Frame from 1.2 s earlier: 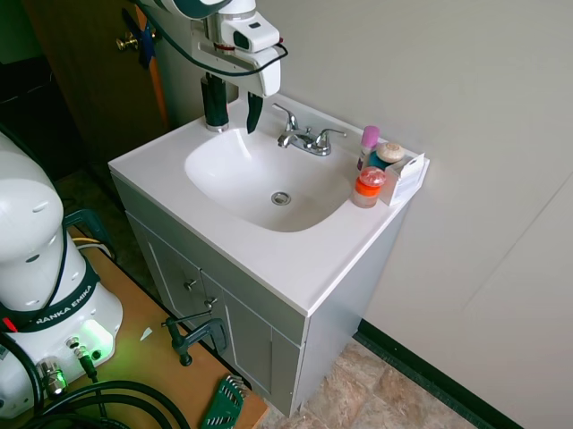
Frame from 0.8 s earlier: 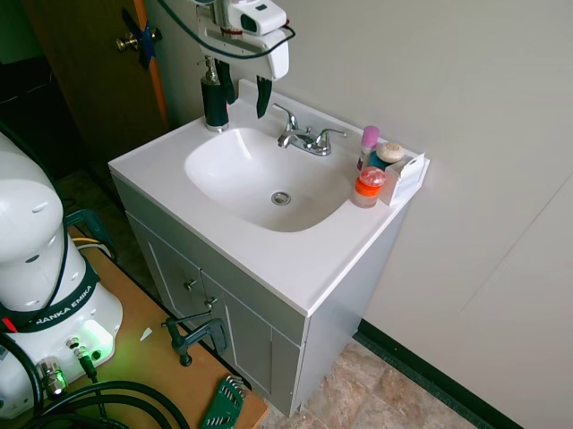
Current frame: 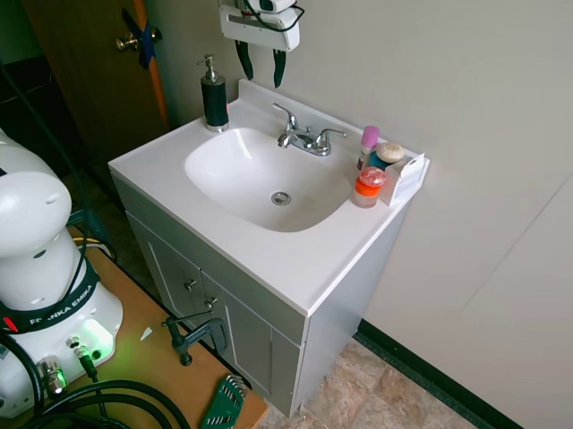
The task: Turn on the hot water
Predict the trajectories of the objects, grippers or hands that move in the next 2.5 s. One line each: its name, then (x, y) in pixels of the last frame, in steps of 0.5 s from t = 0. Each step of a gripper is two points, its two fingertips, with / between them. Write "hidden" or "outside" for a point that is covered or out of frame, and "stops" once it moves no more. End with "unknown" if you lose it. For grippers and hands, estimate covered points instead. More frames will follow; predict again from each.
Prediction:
gripper: (278, 83)/(253, 75) (282, 87)/(258, 80) (283, 85)/(258, 79) (284, 91)/(261, 85) (280, 109)/(258, 103) (279, 115)/(257, 107)

